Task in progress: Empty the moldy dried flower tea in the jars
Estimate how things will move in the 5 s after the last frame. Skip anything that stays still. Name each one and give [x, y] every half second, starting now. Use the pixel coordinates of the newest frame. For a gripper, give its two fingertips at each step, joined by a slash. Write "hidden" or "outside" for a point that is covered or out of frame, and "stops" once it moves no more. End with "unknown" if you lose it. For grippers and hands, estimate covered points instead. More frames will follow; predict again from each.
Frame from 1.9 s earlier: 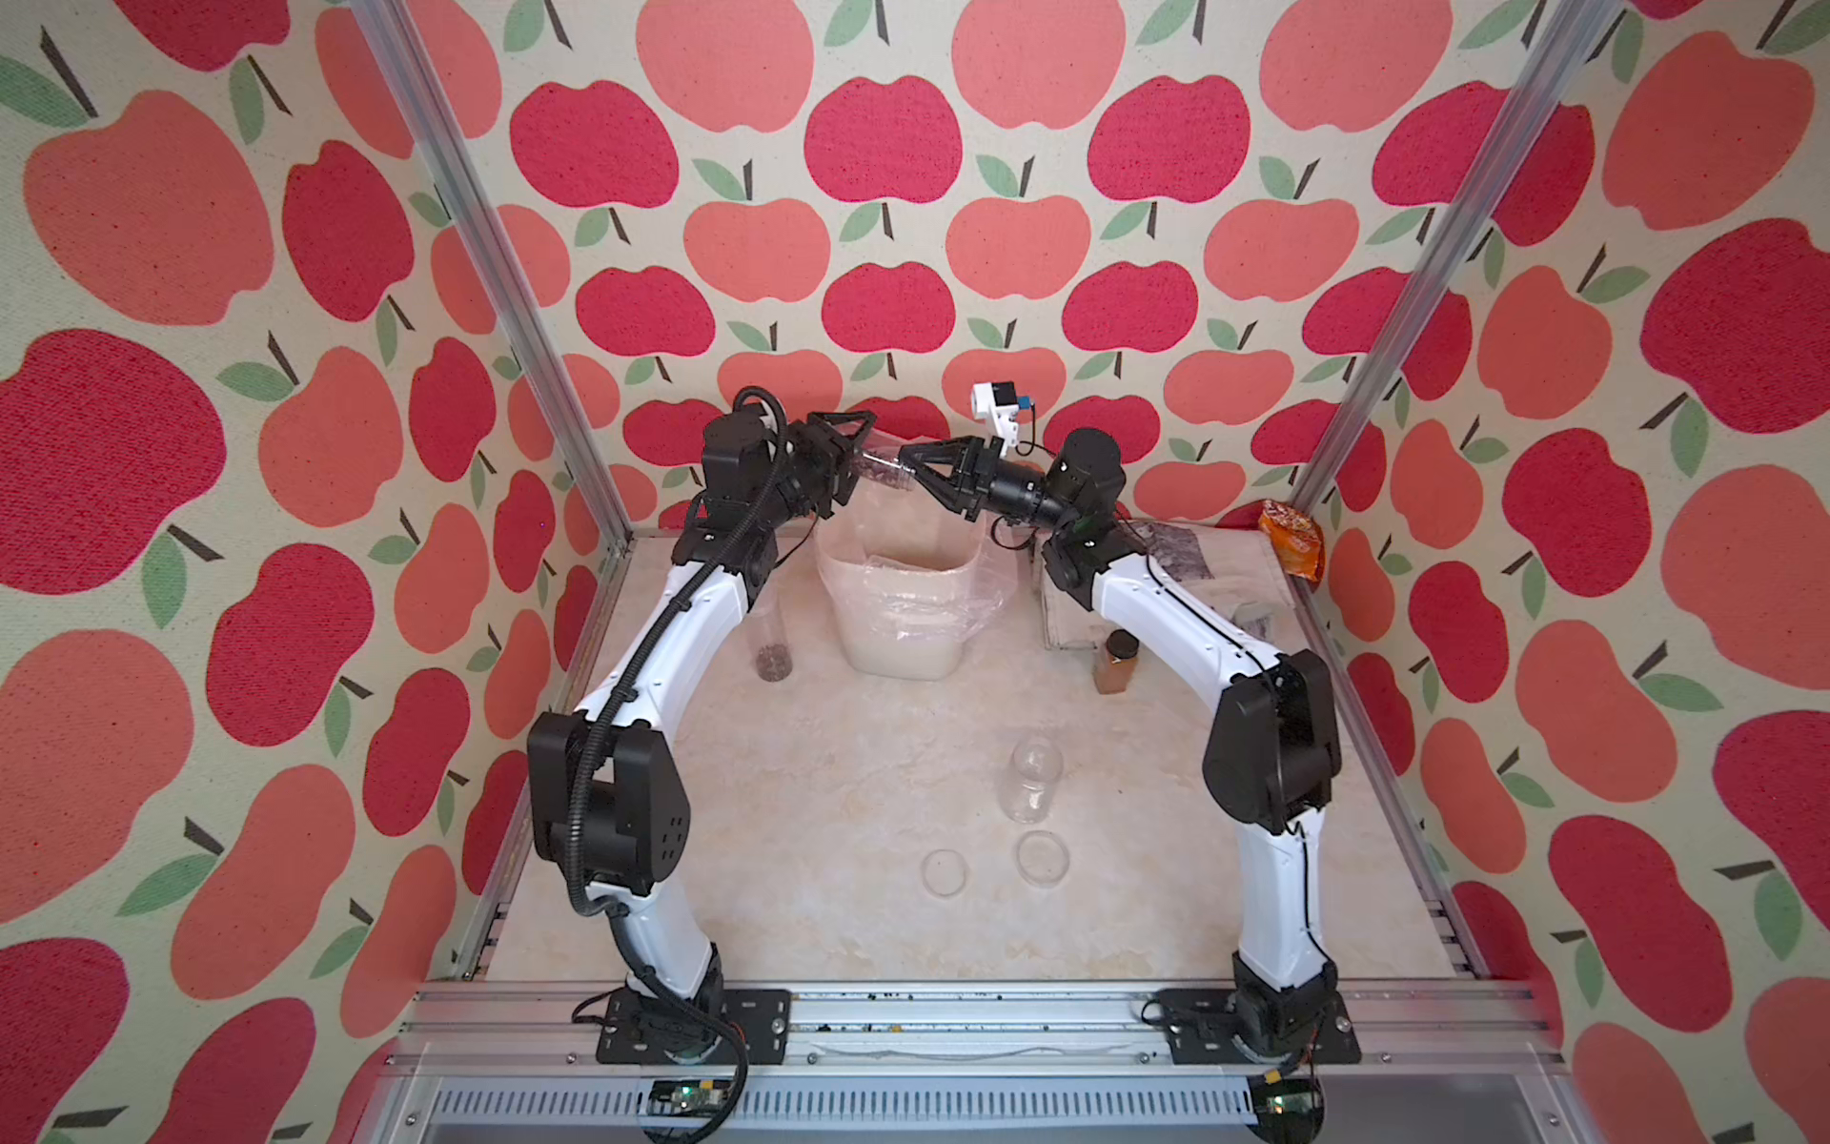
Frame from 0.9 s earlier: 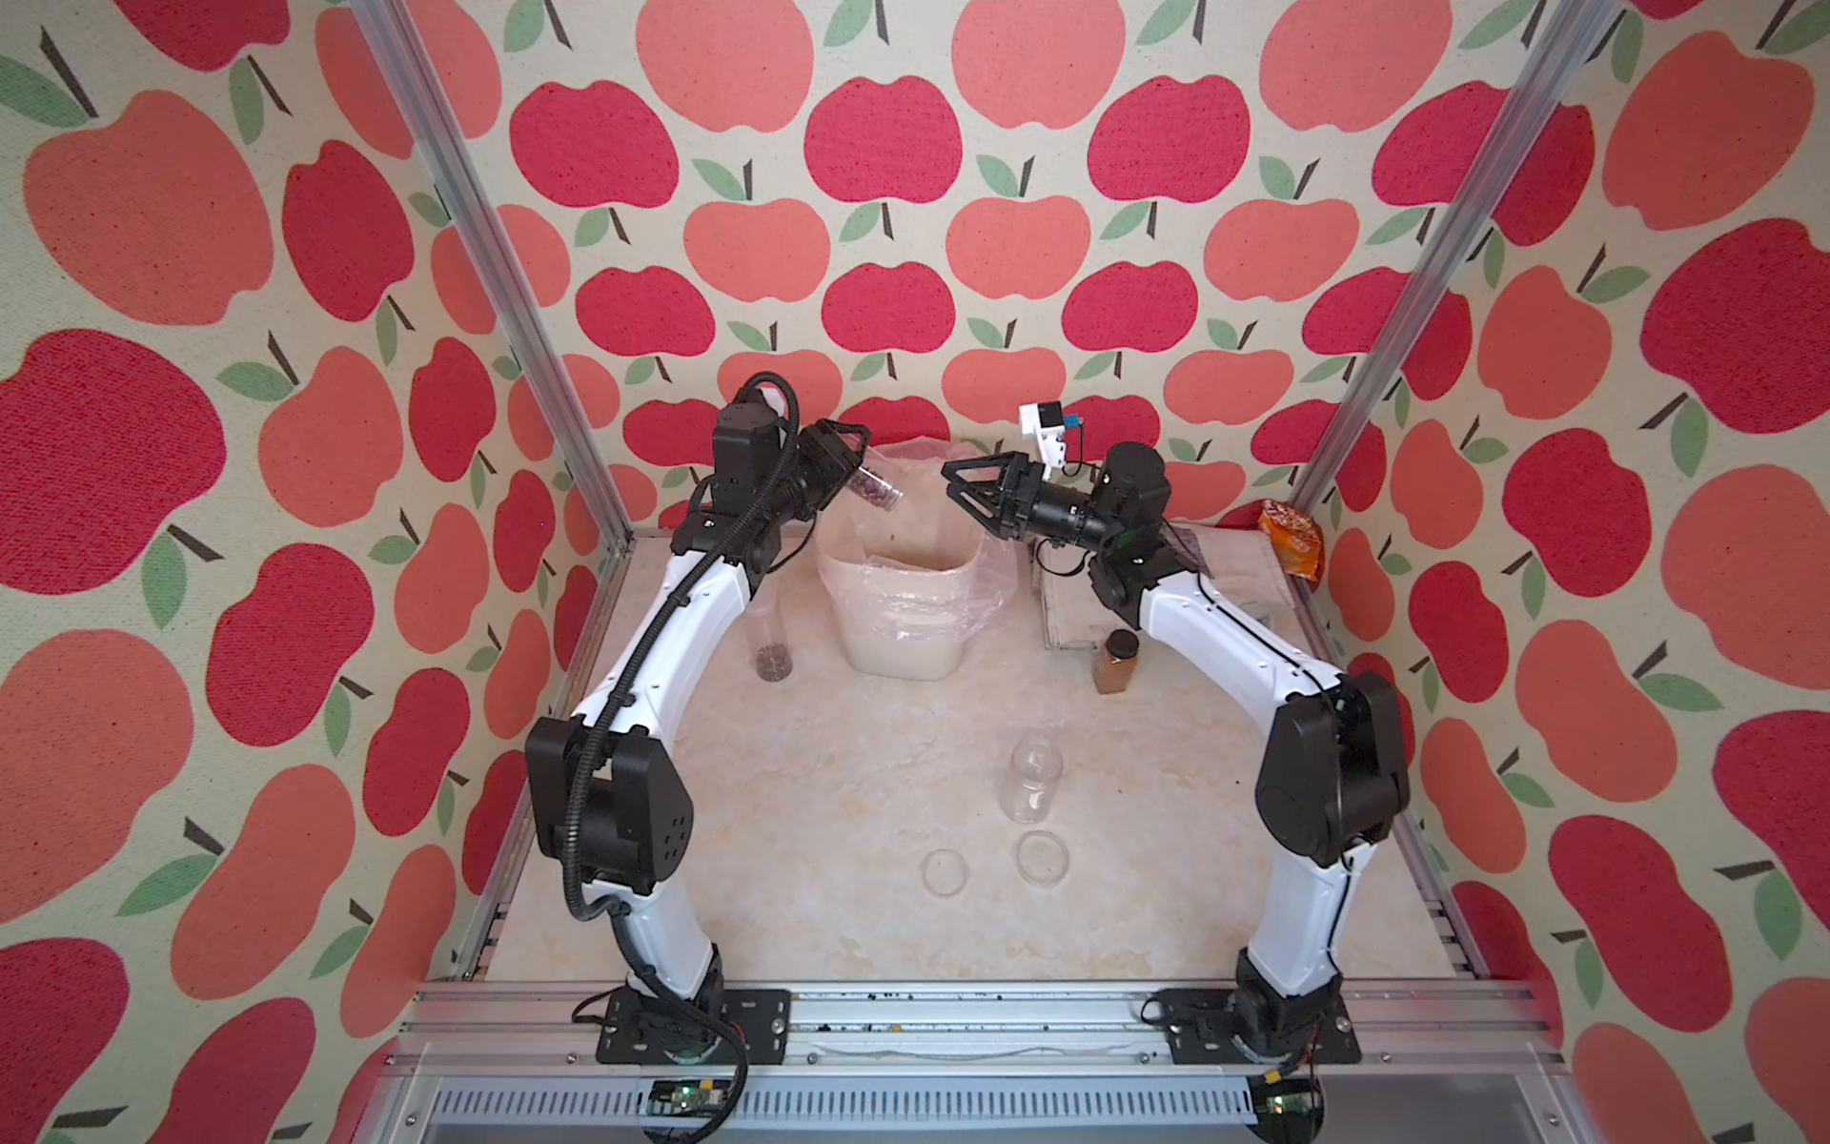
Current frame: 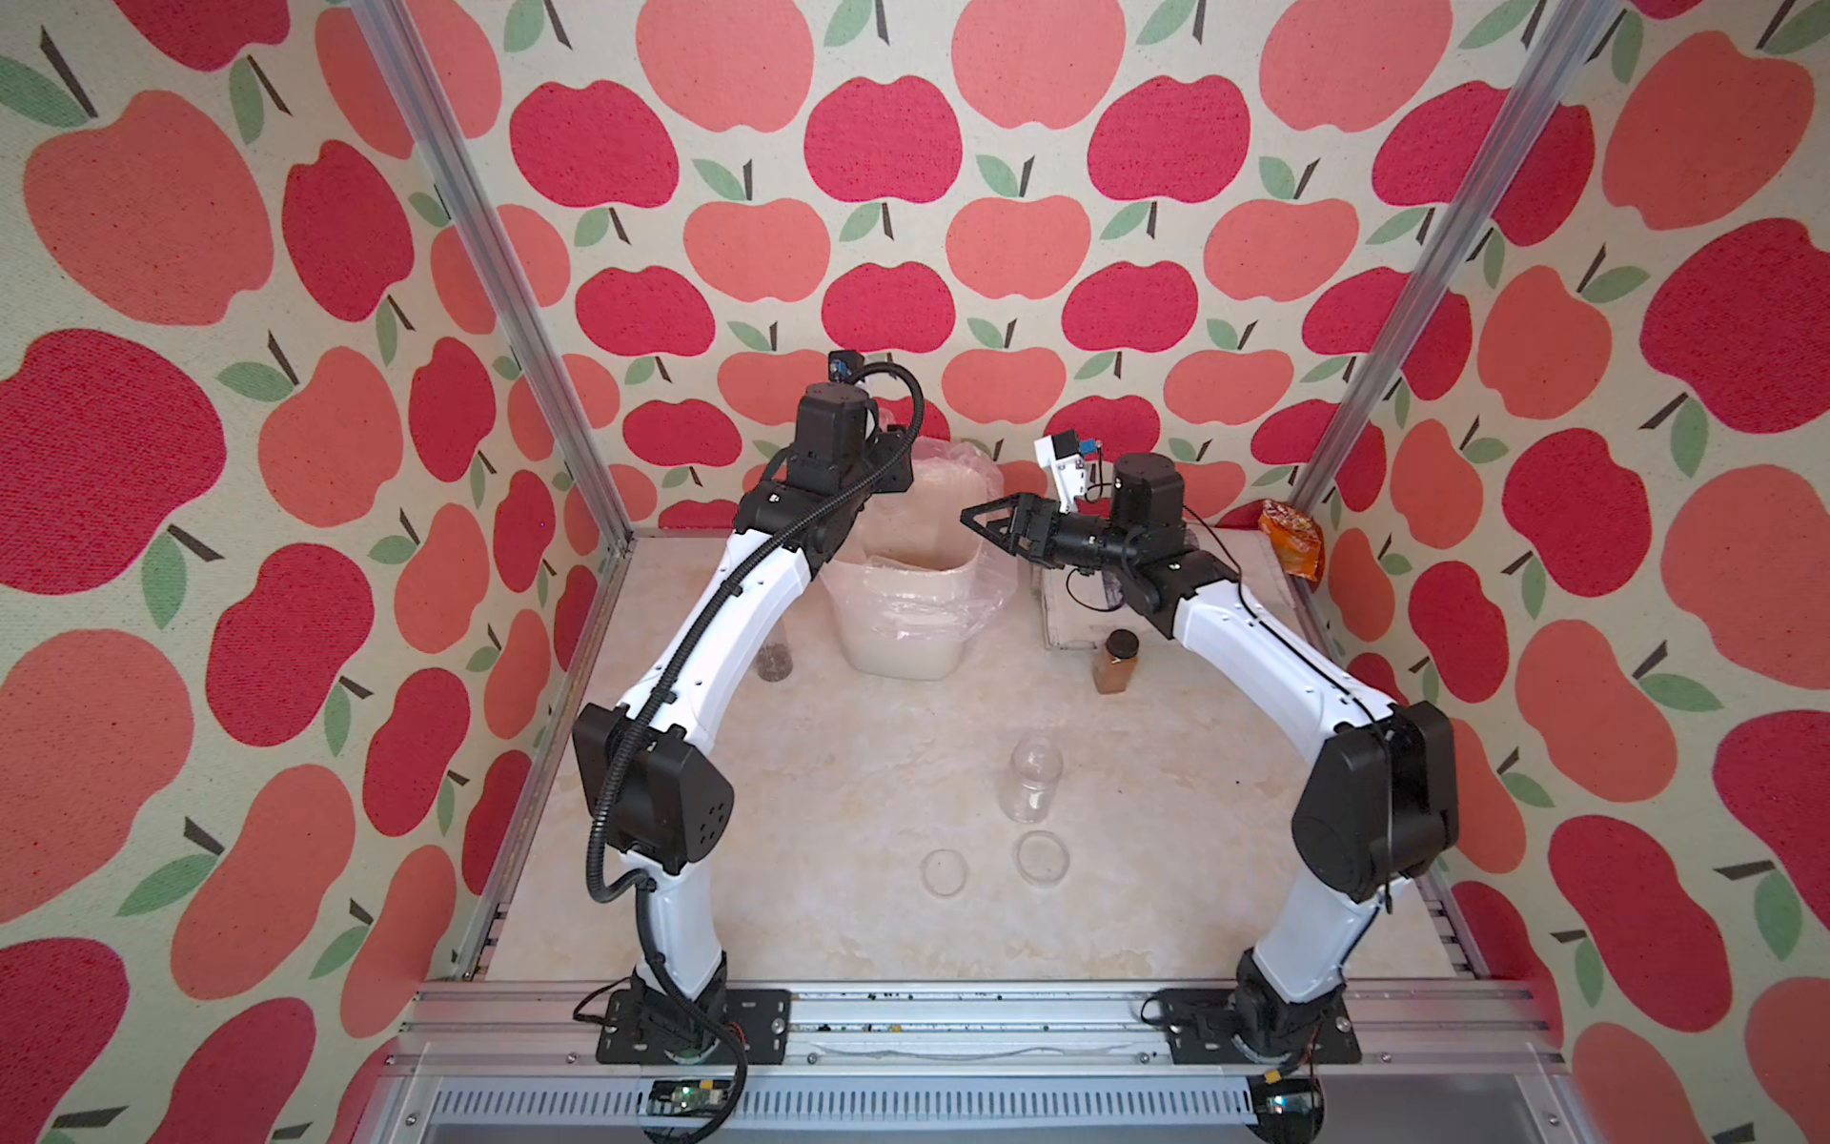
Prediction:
robot's left gripper: [868, 439]/[909, 437] [877, 440]/[918, 438] [887, 437]/[928, 438] [881, 434]/[922, 436] [882, 454]/[923, 460] [896, 447]/[936, 451] [872, 445]/[912, 443] [905, 436]/[947, 440] [862, 458]/[894, 442] [862, 456]/[874, 427] [867, 457]/[876, 427]
robot's right gripper: [963, 515]/[989, 528] [967, 524]/[994, 535] [972, 528]/[1000, 539] [978, 531]/[1006, 542] [983, 536]/[1012, 545] [995, 537]/[1023, 545] [1002, 537]/[1031, 545] [1002, 540]/[1031, 547] [1005, 509]/[1021, 525] [956, 476]/[965, 497] [921, 469]/[932, 498]

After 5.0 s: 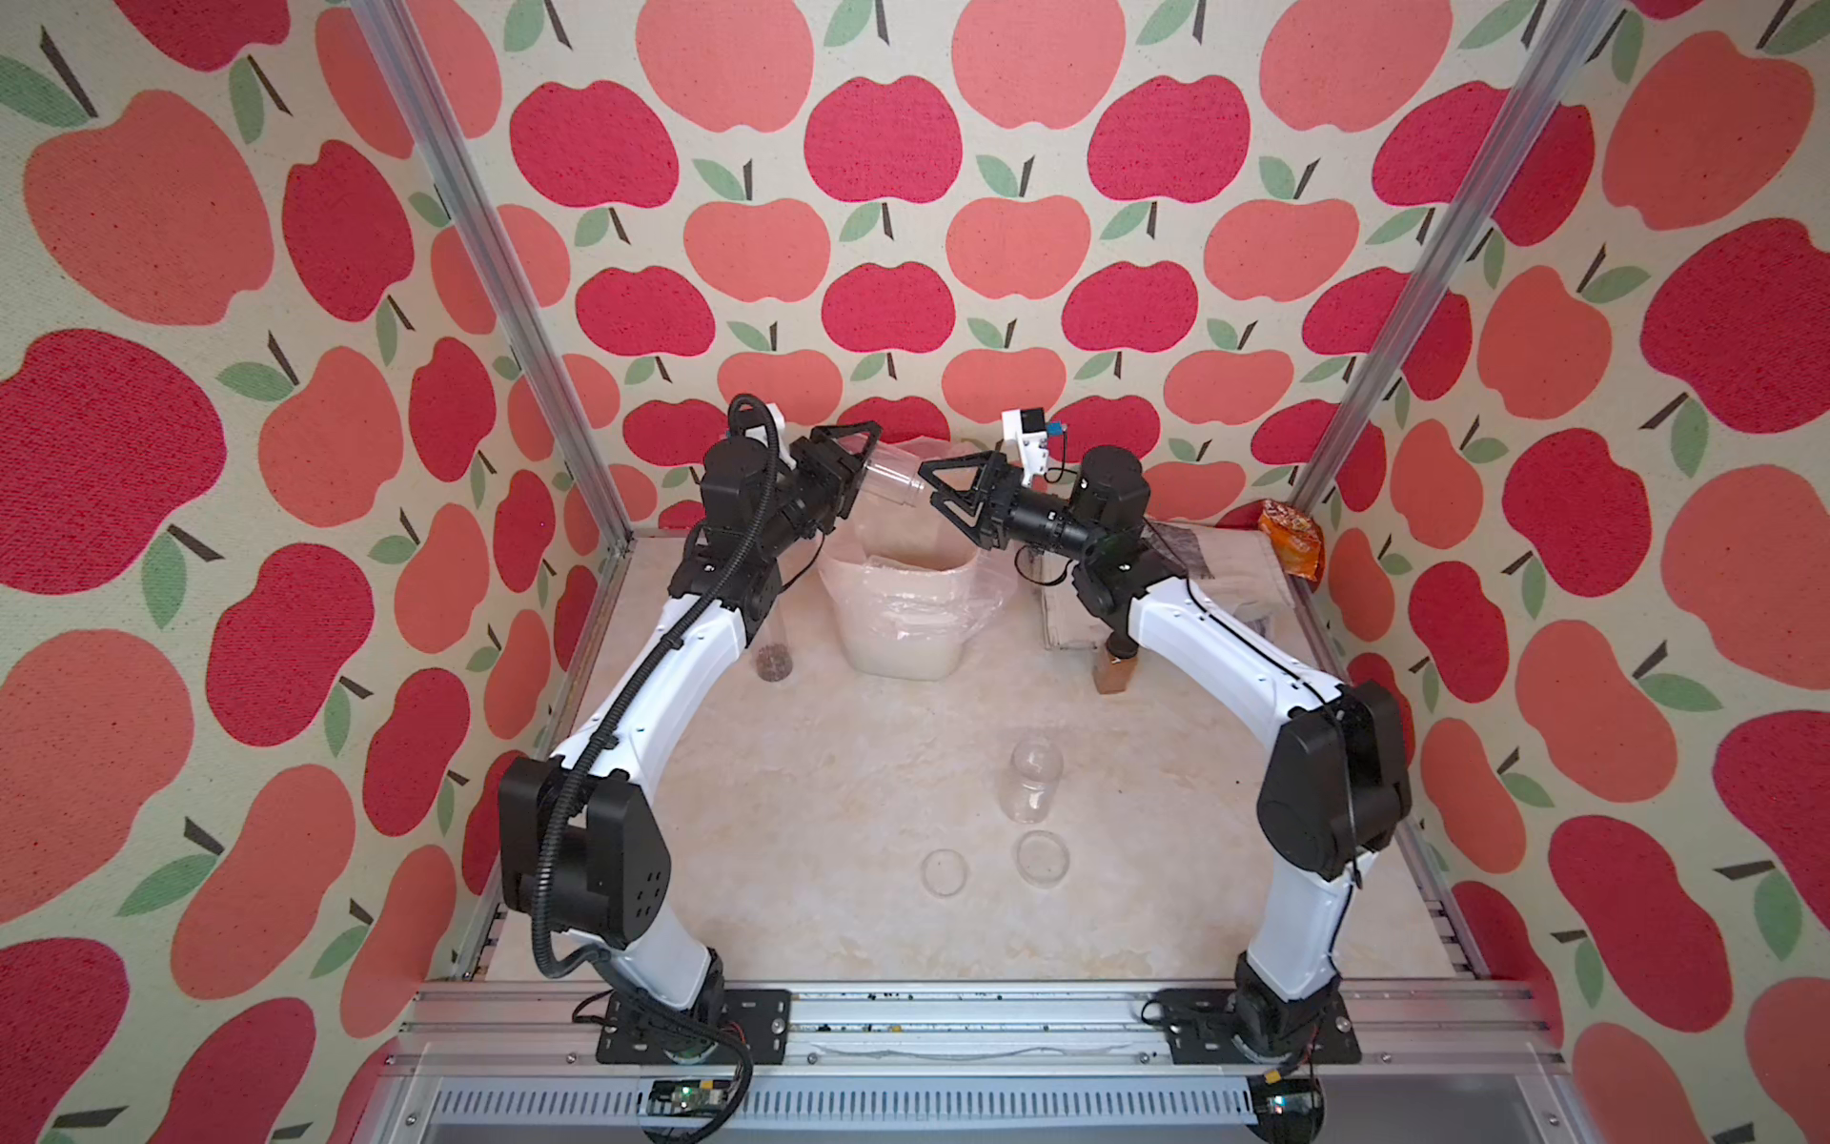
clear jar of dried flower tea: [892, 469] [892, 471] [892, 469] [894, 472] [898, 502] [902, 598] [921, 722] [936, 771] [946, 791] stops
robot's left gripper: [867, 457]/[876, 427] [869, 458]/[877, 428] [869, 456]/[876, 425] [862, 471]/[879, 419] [763, 477]/[819, 442] [710, 562]/[788, 550] [709, 601]/[787, 590] [705, 610]/[783, 599] [707, 613]/[785, 602] [698, 611]/[776, 598] [679, 576]/[755, 560]
robot's right gripper: [921, 469]/[932, 498] [890, 458]/[895, 484] [879, 456]/[881, 477] [880, 462]/[883, 483] [900, 481]/[907, 495] [898, 602]/[924, 591] [910, 740]/[938, 712] [926, 789]/[951, 757] [938, 804]/[962, 771] [938, 813]/[967, 773] [915, 789]/[957, 731]

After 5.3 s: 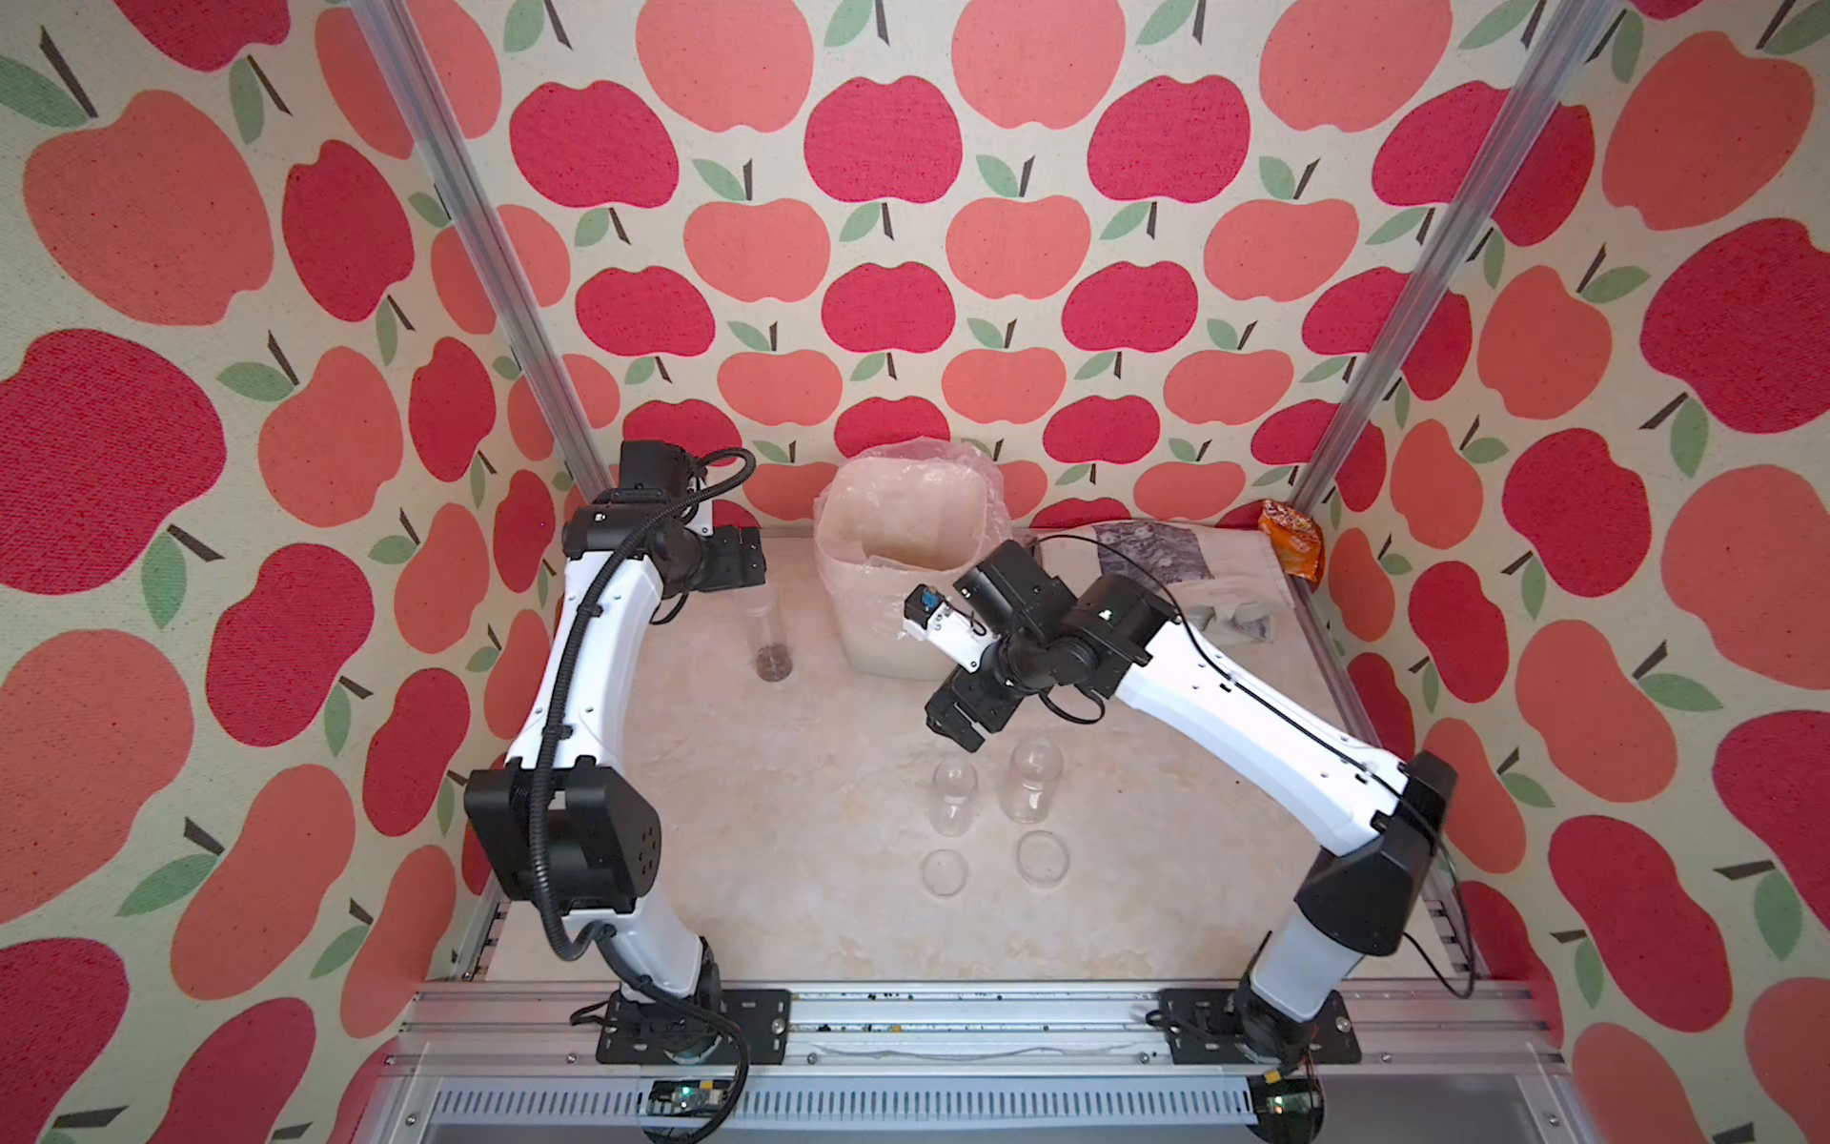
clear jar of dried flower tea: [769, 641] [769, 641] [769, 641] [768, 606] [818, 597] [904, 619] [941, 626] [955, 626] [975, 621] [989, 672] [992, 669]
clear round jar lid: [763, 606] [763, 606] [763, 606] [758, 574] [799, 566] [872, 590] [907, 594] [921, 590] [941, 583] [955, 623] [958, 621]
robot's left gripper: [697, 575]/[764, 565] [732, 608]/[787, 606] [739, 613]/[780, 613] [736, 600]/[776, 601] [733, 546]/[782, 553] [848, 582]/[885, 594] [886, 588]/[917, 595] [900, 588]/[927, 594] [900, 549]/[928, 600] [946, 590]/[945, 649] [946, 604]/[943, 648]
robot's right gripper: [931, 726]/[977, 666] [948, 727]/[995, 670] [950, 732]/[996, 676] [947, 734]/[992, 677] [937, 719]/[974, 649] [938, 684]/[974, 612] [924, 664]/[952, 603] [926, 644]/[942, 609] [962, 659]/[974, 625] [963, 703]/[966, 667] [965, 703]/[970, 667]

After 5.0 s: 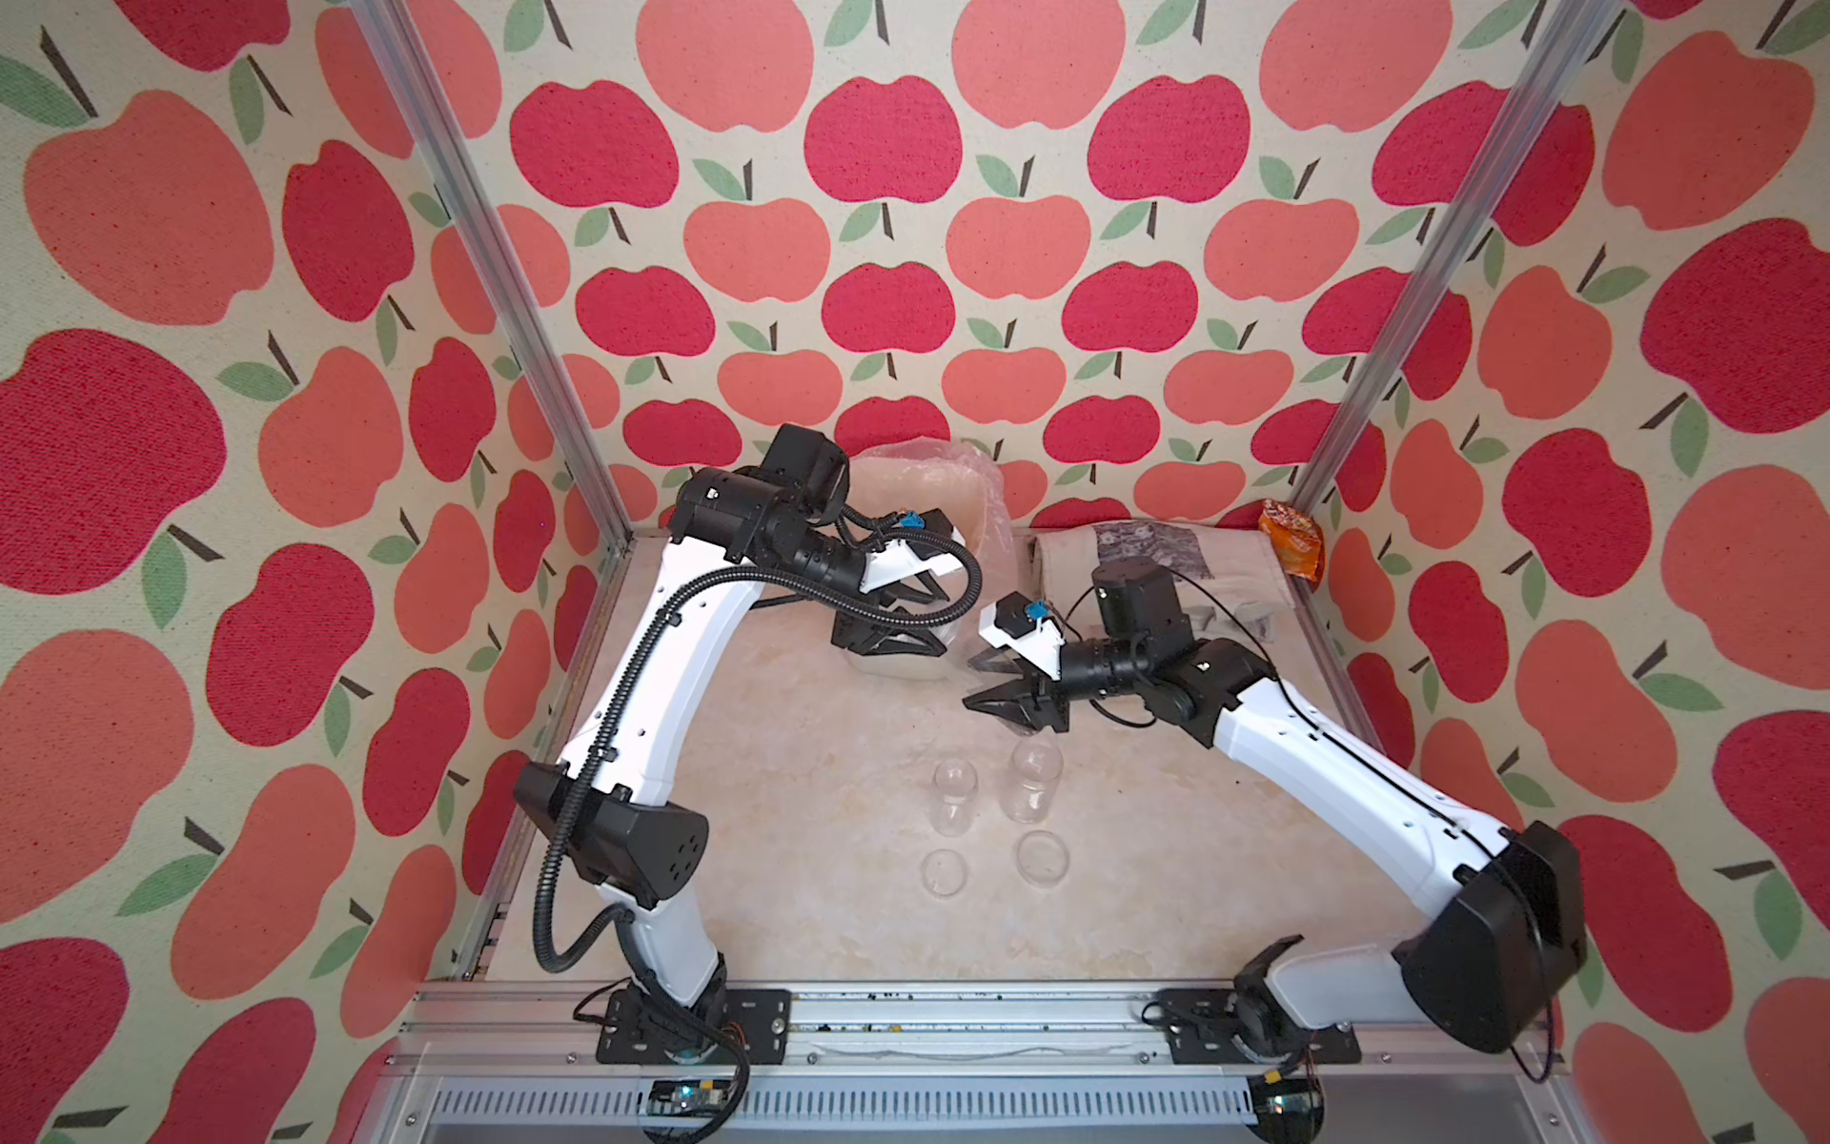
clear jar of dried flower tea: [992, 669] [999, 619] [1002, 609] [1004, 623] [1004, 638] [1004, 649] [1001, 658] [998, 661] [997, 638] [993, 605] [996, 624]
clear round jar lid: [958, 621] [966, 574] [972, 569] [974, 582] [971, 587] [969, 592] [964, 598] [961, 601] [961, 583] stops
robot's left gripper: [946, 604]/[943, 648] [949, 563]/[980, 569] [933, 545]/[989, 550] [912, 534]/[949, 598] [944, 529]/[963, 602] [954, 558]/[964, 623] [957, 574]/[961, 624] [958, 588]/[959, 628] [956, 568]/[973, 597] [942, 567]/[978, 566] [926, 523]/[979, 559]
robot's right gripper: [965, 703]/[970, 667] [984, 634]/[1004, 600] [977, 642]/[996, 608] [990, 664]/[999, 631] [981, 672]/[984, 639] [984, 681]/[986, 649] [981, 689]/[982, 657] [978, 694]/[979, 661] [981, 663]/[993, 628] [984, 635]/[1002, 600] [974, 657]/[986, 620]

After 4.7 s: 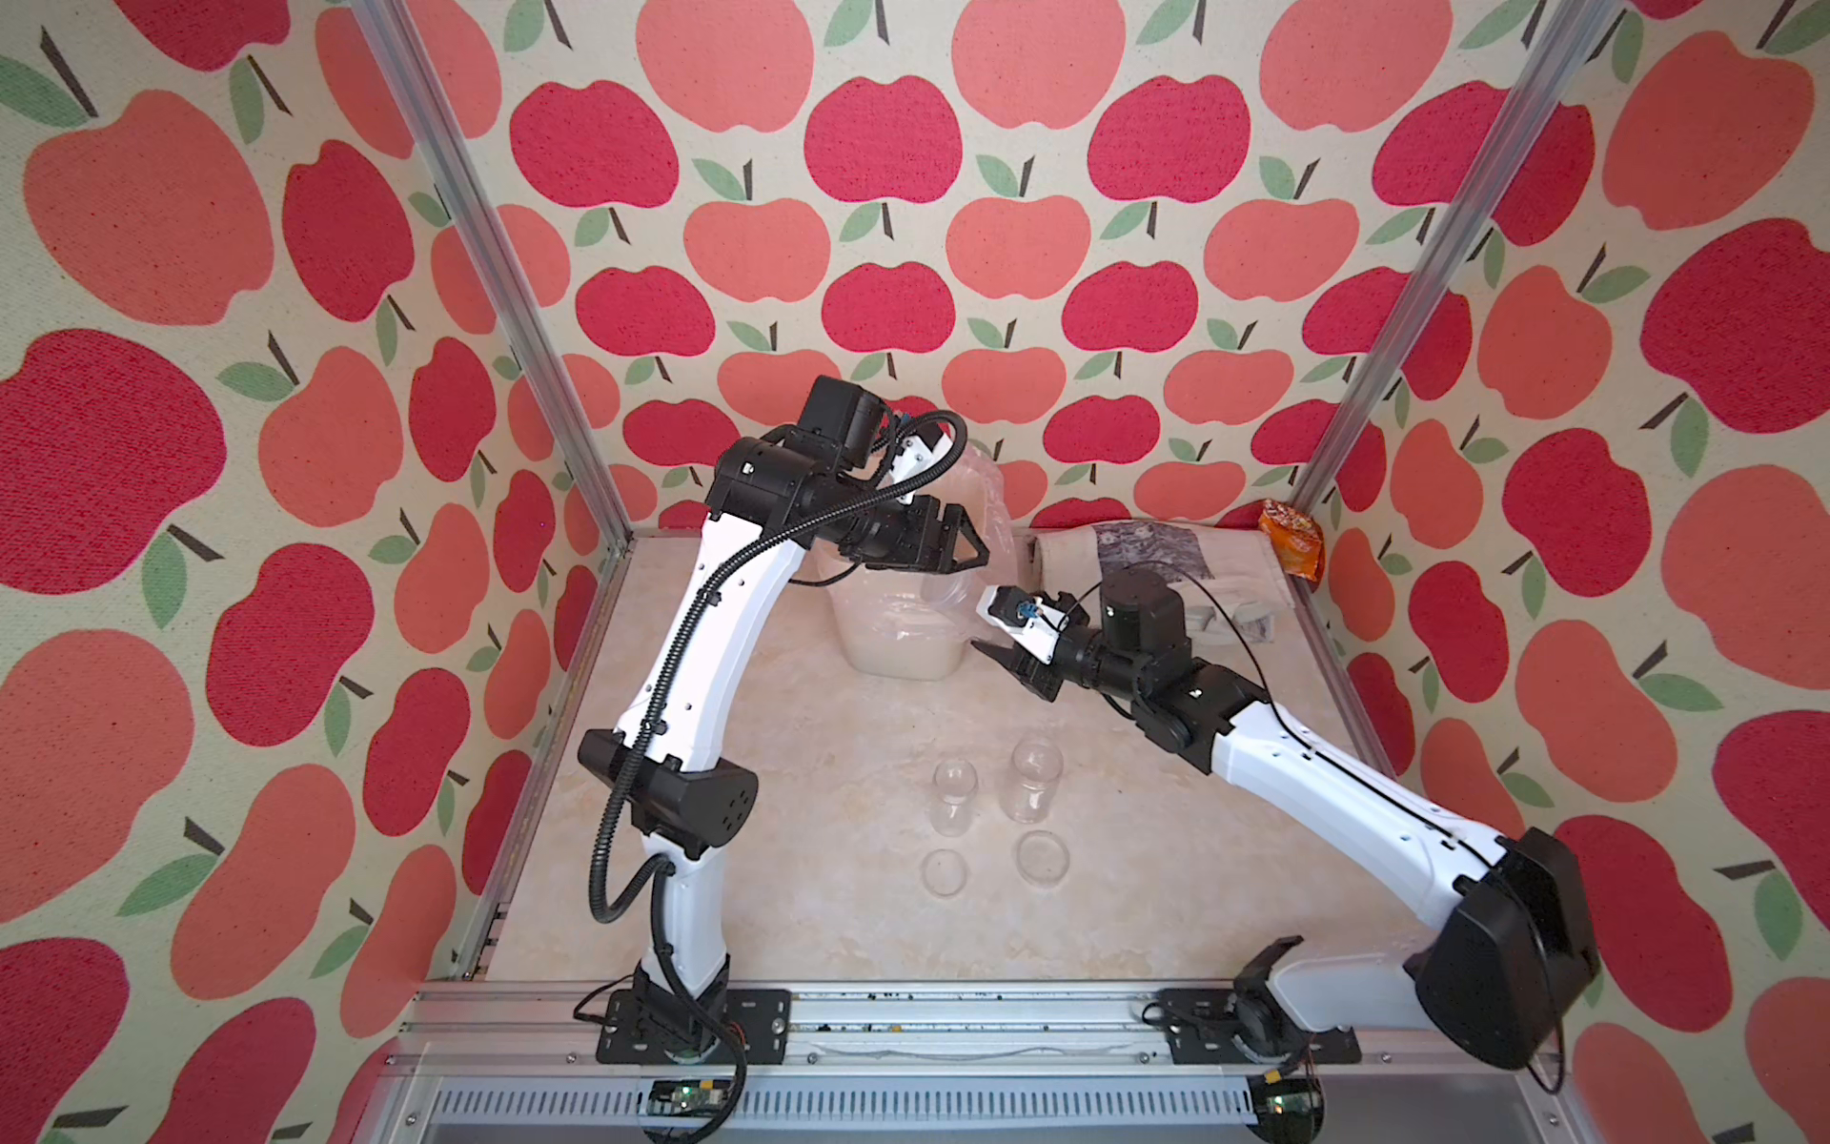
clear jar of dried flower tea: [989, 609] [1000, 634] [1005, 651] [1000, 635] [993, 611] [982, 609] [974, 621] [983, 626] [1001, 624] stops
clear round jar lid: [958, 561] [969, 582] [972, 596] [966, 582] [959, 563] [948, 553] [935, 551] [913, 598] [885, 674] [861, 747] [853, 808]
robot's left gripper: [936, 555]/[986, 558] [932, 542]/[964, 606] [959, 562]/[971, 622] [963, 574]/[975, 607] [937, 561]/[972, 563] [935, 560]/[970, 561] [932, 550]/[964, 551] [886, 555]/[923, 560] [848, 646]/[887, 655] [834, 735]/[875, 741] [823, 803]/[865, 804]
robot's right gripper: [975, 643]/[992, 607] [983, 665]/[990, 629] [982, 685]/[983, 649] [980, 676]/[985, 642] [977, 636]/[996, 601] [977, 635]/[996, 601] [960, 656]/[974, 619] [979, 664]/[994, 626] [997, 663]/[1014, 625] stops

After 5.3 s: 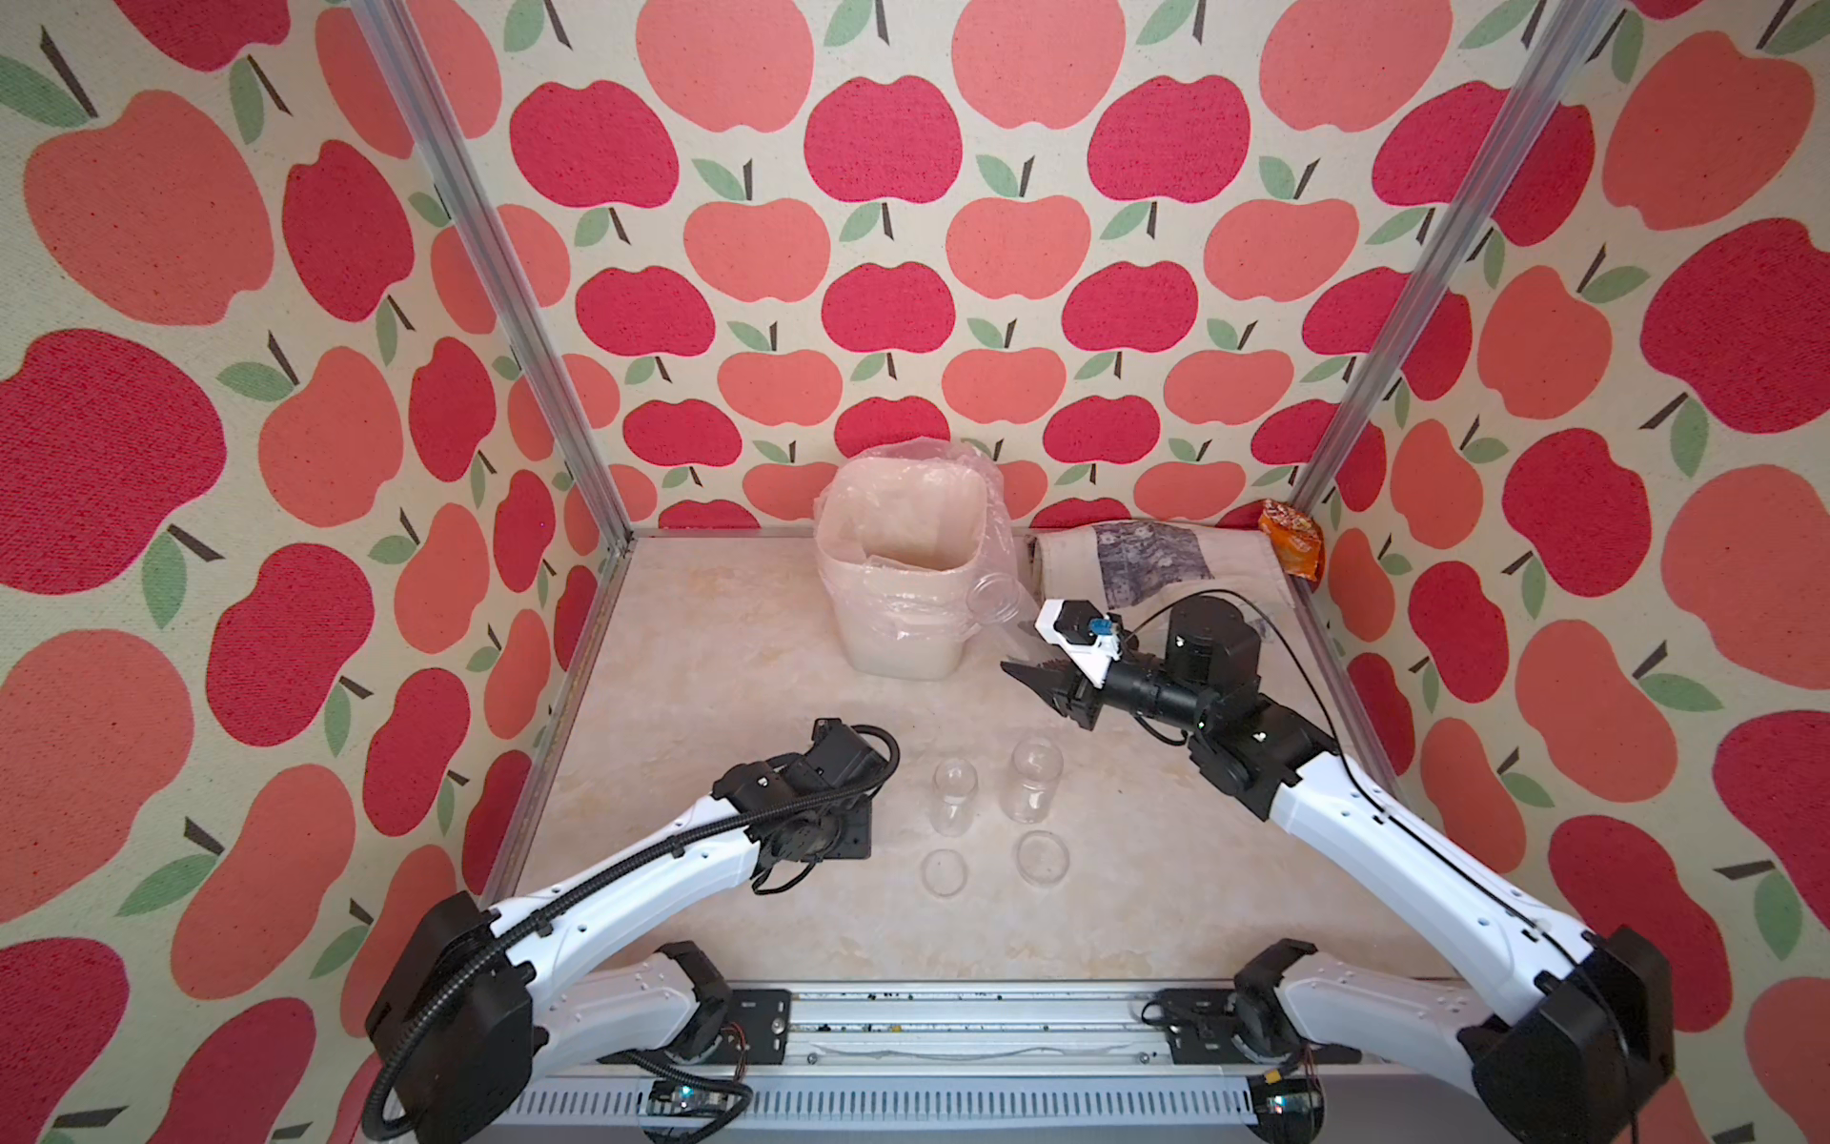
clear jar of dried flower tea: [1015, 623] [1015, 626] [1015, 608] [1015, 590] [1015, 538] [1006, 509] [1003, 505] [1004, 518] [1002, 523] [997, 530] [992, 535]
robot's left gripper: [823, 830]/[864, 830] [834, 855]/[874, 856] [827, 863]/[880, 864] [817, 833]/[890, 832] [797, 765]/[869, 756] [820, 743]/[889, 737] [829, 741]/[898, 735] stops
robot's right gripper: [1003, 665]/[1020, 628] [1004, 668]/[1020, 631] [1003, 670]/[1019, 634] [1005, 645]/[1023, 610] [1004, 575]/[1027, 544] [1007, 532]/[1028, 500] [1028, 522]/[1040, 486] [1034, 518]/[1035, 481] [1034, 504]/[1028, 467] [1029, 497]/[1016, 464] [1018, 490]/[999, 461]

